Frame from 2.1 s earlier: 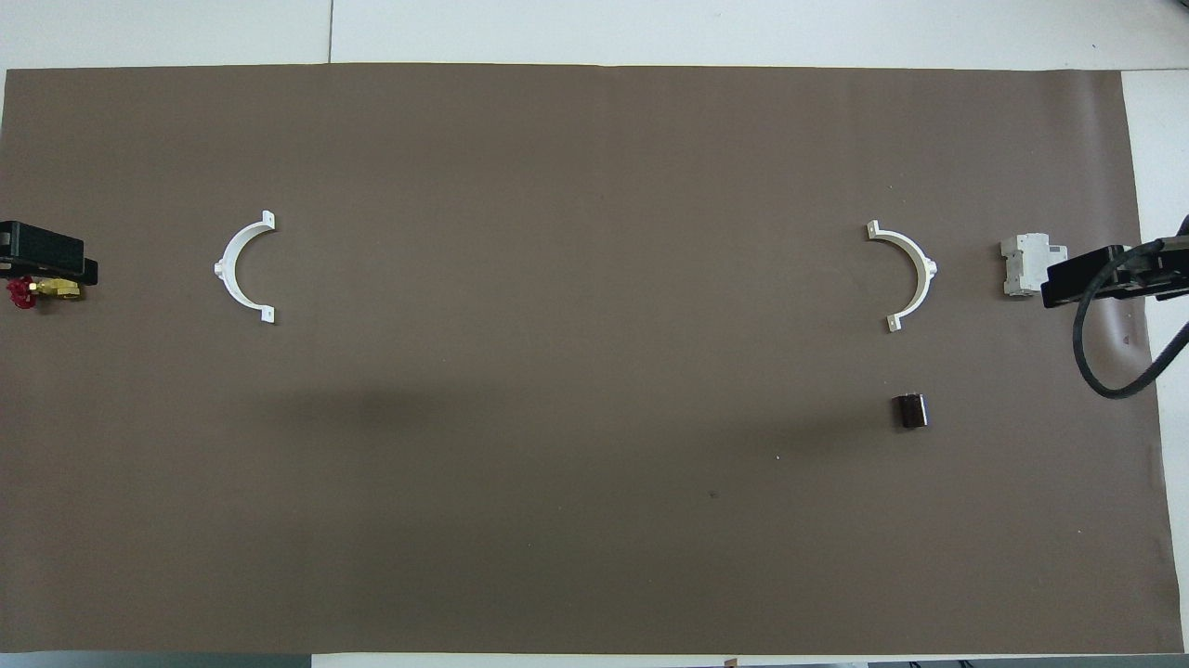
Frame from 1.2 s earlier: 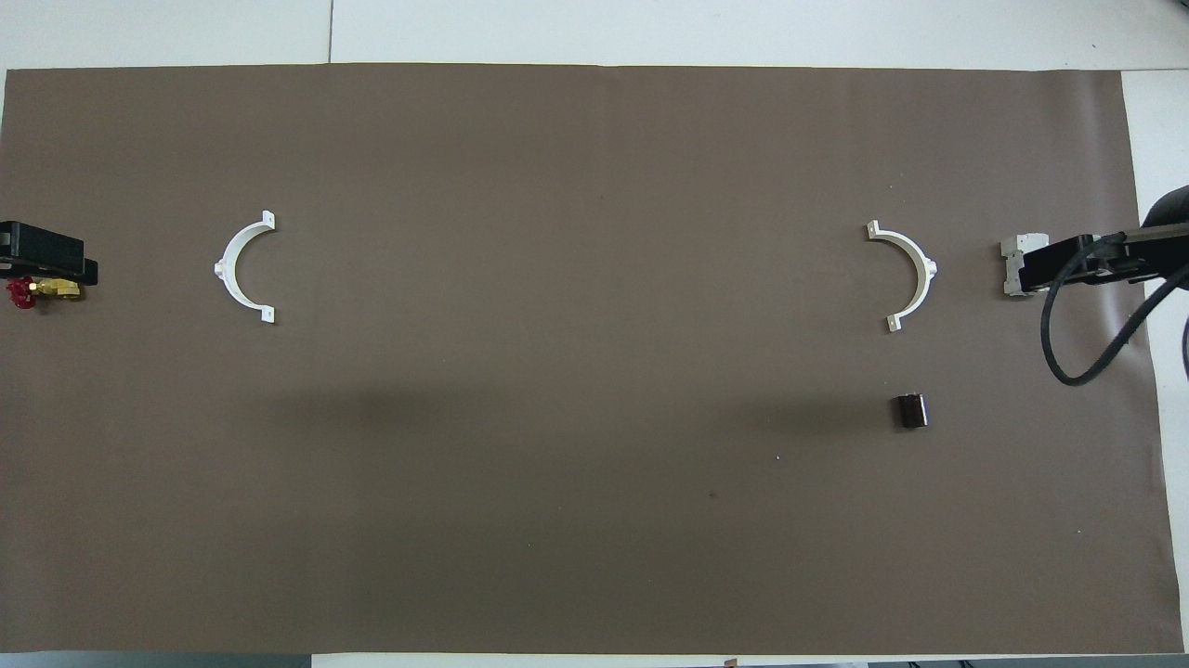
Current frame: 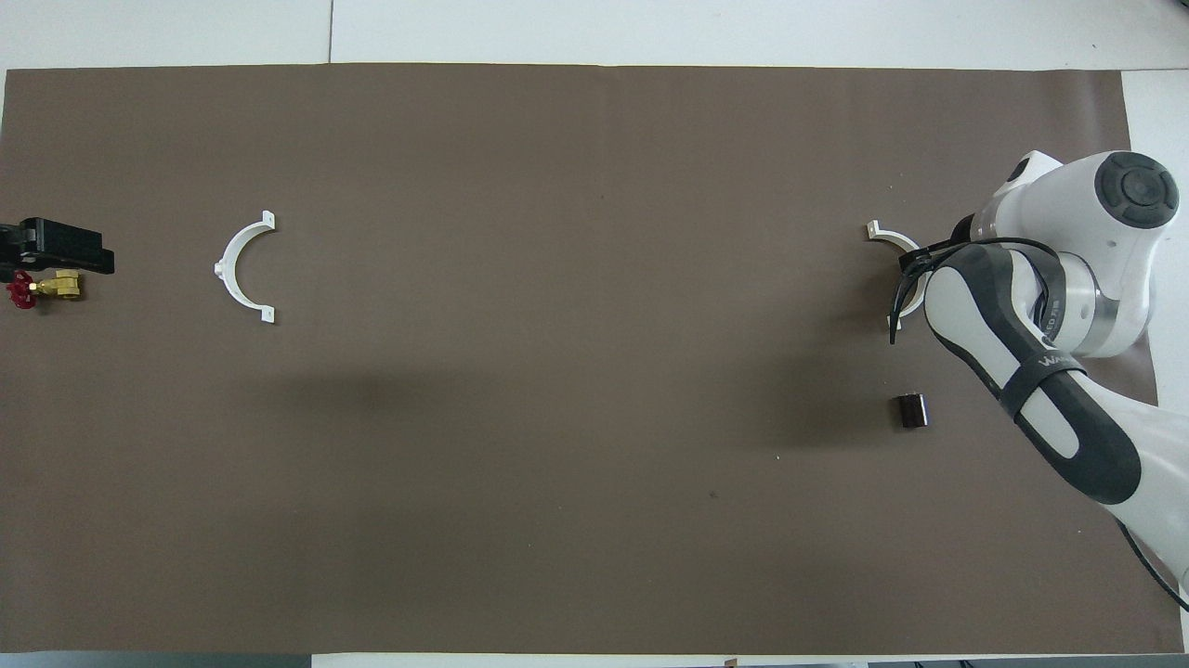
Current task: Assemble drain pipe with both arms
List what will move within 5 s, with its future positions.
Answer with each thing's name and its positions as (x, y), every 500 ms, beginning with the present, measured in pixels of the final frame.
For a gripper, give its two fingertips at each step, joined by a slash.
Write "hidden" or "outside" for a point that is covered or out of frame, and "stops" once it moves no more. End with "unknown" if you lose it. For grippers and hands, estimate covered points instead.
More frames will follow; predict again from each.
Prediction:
white half-ring pipe clamp: (245, 267) (245, 267) (245, 267) (246, 266) (245, 260) (256, 243) (375, 246) (485, 257) (548, 265) (584, 274) (597, 287)
white half-ring pipe clamp: (903, 276) (903, 276) (828, 266) (705, 256) (657, 274) (660, 290) stops
robot's left gripper: (99, 260)/(4, 270) (180, 250)/(105, 256) (236, 254)/(177, 256) (235, 263)/(204, 264) (223, 257)/(209, 257) (223, 238)/(208, 237) (355, 240)/(340, 239) (477, 251)/(462, 250) (537, 261)/(523, 261) (567, 264)/(553, 263) (581, 282)/(568, 281)
robot's right gripper: (948, 258)/(906, 268) (932, 266)/(909, 272) (908, 246)/(894, 249) (687, 268)/(672, 267) (681, 280)/(667, 280) (684, 289)/(670, 289) (685, 291)/(668, 291) (754, 247)/(686, 250) (953, 247)/(861, 252) (1117, 306)/(1006, 309) (1129, 311)/(1020, 316)

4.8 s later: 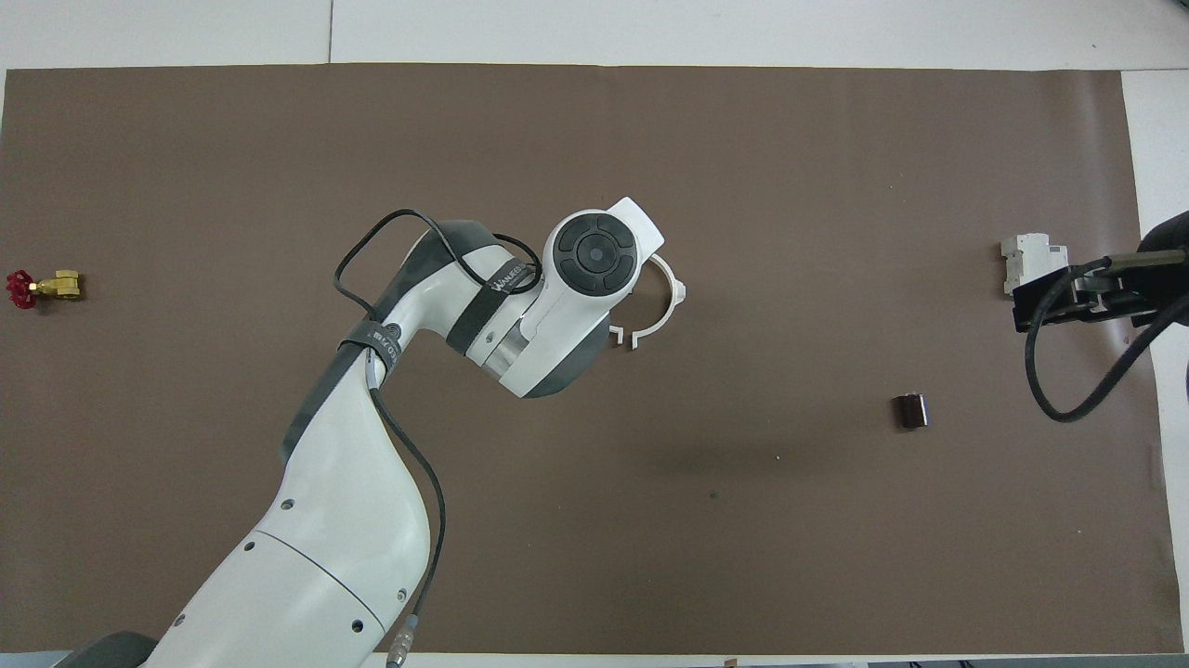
robot's left gripper: (581, 282)/(567, 281) (584, 283)/(570, 282) (591, 288)/(578, 287) (591, 287)/(578, 286) (591, 286)/(578, 285) (591, 284)/(578, 283) (592, 283)/(578, 282) (599, 283)/(565, 280) (580, 268)/(514, 267) (378, 250)/(301, 266) (206, 261)/(120, 272)
robot's right gripper: (1132, 314)/(1022, 319) (1129, 310)/(1020, 315) (1134, 301)/(1025, 306) (1147, 301)/(1039, 307) (1147, 300)/(1039, 307) (1163, 297)/(1055, 301) stops

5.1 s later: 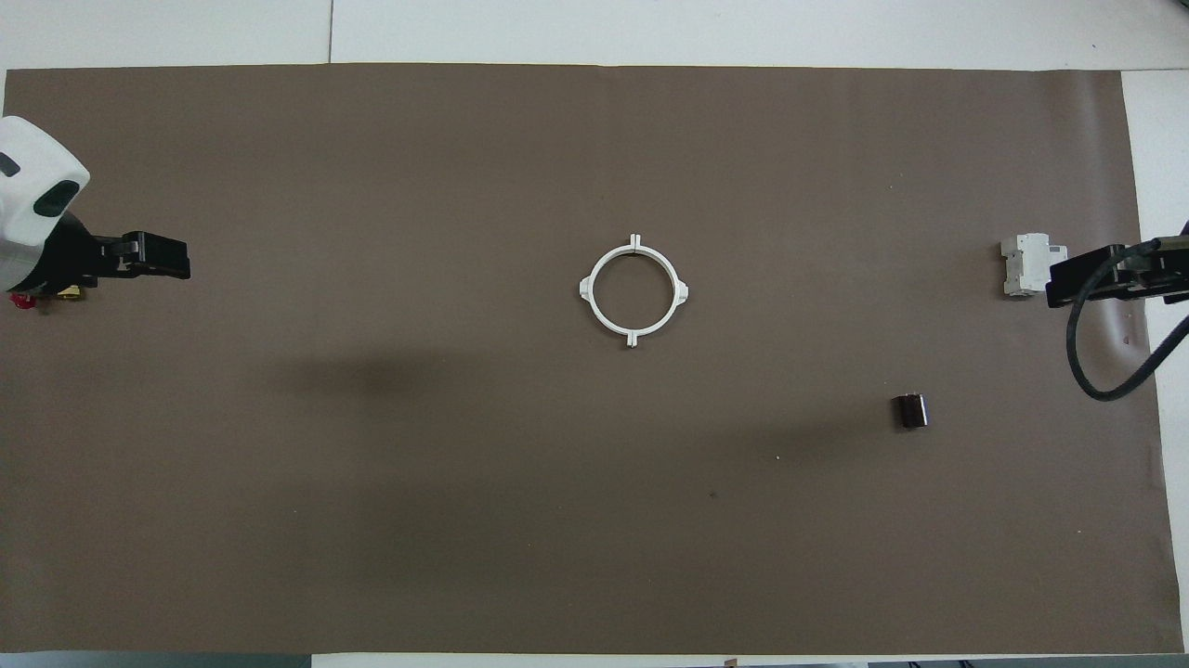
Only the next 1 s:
robot's left gripper: (178, 266)/(90, 275) (99, 255)/outside (43, 265)/outside

